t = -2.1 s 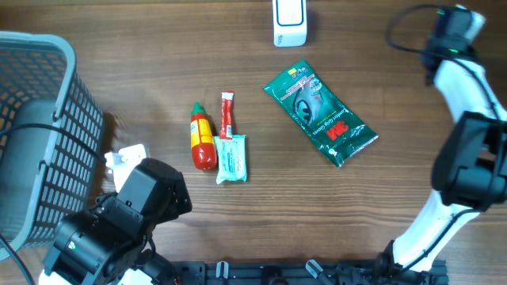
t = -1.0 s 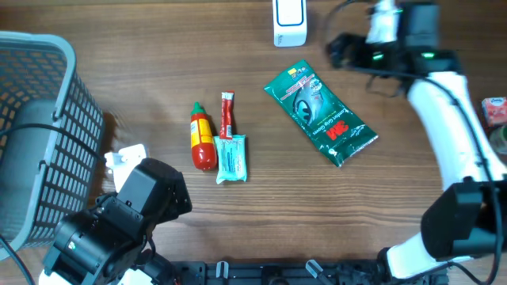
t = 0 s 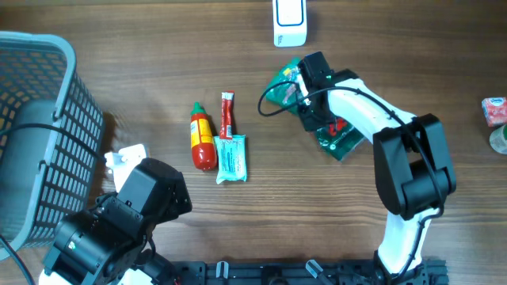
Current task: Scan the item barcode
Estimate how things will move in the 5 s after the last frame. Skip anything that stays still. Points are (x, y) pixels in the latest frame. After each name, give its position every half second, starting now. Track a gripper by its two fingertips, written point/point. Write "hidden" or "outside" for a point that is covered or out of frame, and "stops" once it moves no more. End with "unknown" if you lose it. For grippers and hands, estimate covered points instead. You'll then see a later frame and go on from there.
green 3M gloves pack: (315, 108) (288, 113) (258, 117) (258, 113) (262, 142) (270, 153) (266, 154) (266, 153) (269, 155) (242, 142) (236, 127)
robot's left gripper: (131, 196)/(179, 184) (131, 196)/(179, 184) (131, 196)/(179, 184) (131, 196)/(179, 184) (131, 196)/(179, 184) (144, 181)/(190, 168) (168, 133)/(202, 112) (207, 141)/(232, 126) (246, 142)/(254, 133) (229, 129)/(229, 128) (203, 122)/(203, 122)
robot's right gripper: (315, 124)/(318, 122) (276, 149)/(276, 149) (259, 130)/(259, 130) (256, 121)/(256, 122) (265, 157)/(266, 157) (279, 178)/(279, 177) (284, 176)/(284, 174) (282, 169)/(282, 168) (285, 169)/(284, 168) (272, 162)/(276, 125) (274, 165)/(275, 126)

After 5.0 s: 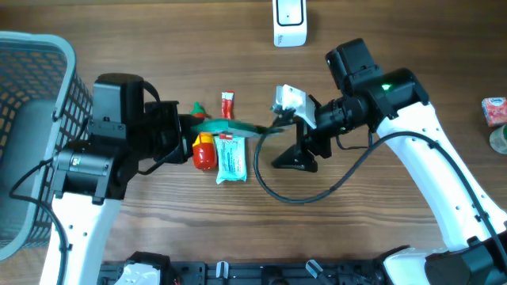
green 3M gloves pack: (236, 127) (242, 132) (243, 126) (247, 135) (274, 152) (311, 164) (292, 149) (325, 113) (330, 75) (324, 38) (351, 34)
robot's left gripper: (203, 122)/(203, 122) (215, 126)/(215, 126) (217, 130)/(216, 123) (173, 165)/(186, 121) (133, 200)/(172, 169) (129, 196)/(169, 167) stops
robot's right gripper: (274, 165)/(275, 126) (268, 153)/(266, 109) (259, 134)/(260, 128) (268, 156)/(268, 155) (282, 175)/(282, 175) (326, 198)/(326, 198) (298, 187)/(298, 187) (334, 144)/(335, 144) (356, 62)/(357, 62) (332, 38)/(332, 37) (336, 37)/(337, 36)

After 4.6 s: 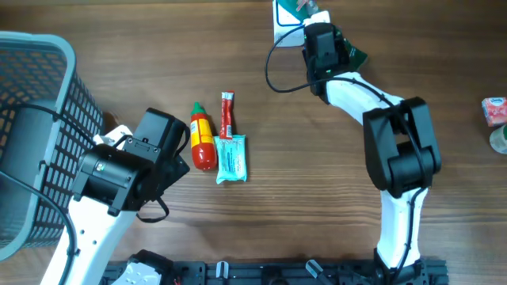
green 3M gloves pack: (323, 30) (358, 35) (392, 39) (426, 44) (454, 63) (477, 79) stops
teal wipes packet: (231, 159) (231, 159) (231, 159) (231, 159) (231, 159) (231, 159) (231, 159) (231, 159) (224, 160) (246, 158) (244, 159)
robot's right gripper: (330, 40)/(331, 40) (337, 41)/(337, 41) (327, 30)/(327, 30) (430, 50)/(431, 49) (465, 92)/(488, 97) (388, 18)/(421, 36) (241, 132)/(268, 133) (232, 158)/(245, 159) (229, 163)/(231, 163) (258, 166)/(259, 167) (252, 162)/(252, 163)

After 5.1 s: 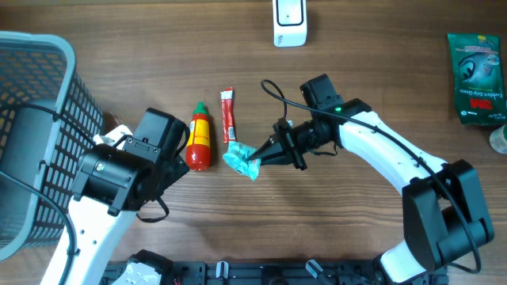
teal wipes packet: (242, 160) (256, 146) (276, 135) (298, 140) (304, 152) (308, 160) (305, 135) (296, 96) (287, 55) (279, 30) (314, 32)
robot's right gripper: (250, 162)/(251, 163) (255, 154)/(256, 156) (286, 135)/(286, 136) (303, 142)/(303, 142) (305, 145)/(305, 145) (311, 158)/(311, 158) (313, 138)/(313, 140) (302, 78)/(302, 80) (289, 58)/(289, 59) (282, 25)/(283, 26) (313, 37)/(313, 38)

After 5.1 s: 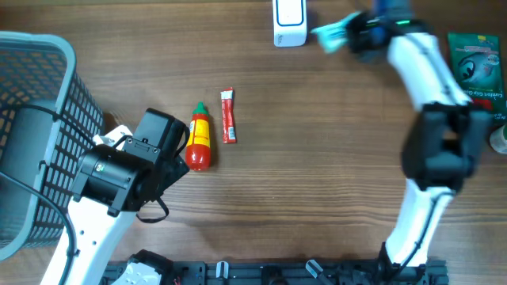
teal wipes packet: (334, 33) (460, 117) (471, 149) stops
red stick sachet: (228, 116) (228, 116) (228, 116) (228, 116) (228, 115) (229, 114) (250, 118) (304, 135) (324, 140) (312, 139) (294, 143)
robot's right gripper: (351, 36)/(352, 37) (472, 115)/(474, 118) (435, 101)/(449, 123) (255, 66)/(283, 72) (214, 82)/(236, 80) (217, 99)/(233, 96) (243, 102)/(243, 102) (305, 116)/(305, 117) (339, 122)/(339, 122) (287, 125)/(287, 125) (268, 126)/(281, 126)

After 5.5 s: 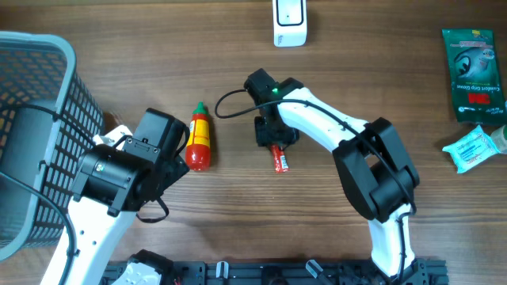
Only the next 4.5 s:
red stick sachet: (276, 146) (274, 147) (273, 148) (287, 147) (300, 145) (304, 99) (287, 25) (275, 43) hidden (303, 8)
robot's right gripper: (267, 143)/(282, 141) (268, 142)/(277, 141) (263, 142)/(276, 141) (275, 147)/(276, 147) (324, 145)/(324, 145) (312, 89)/(312, 90) (300, 5)/(300, 5) (267, 33)/(267, 33) (316, 1)/(316, 1) outside

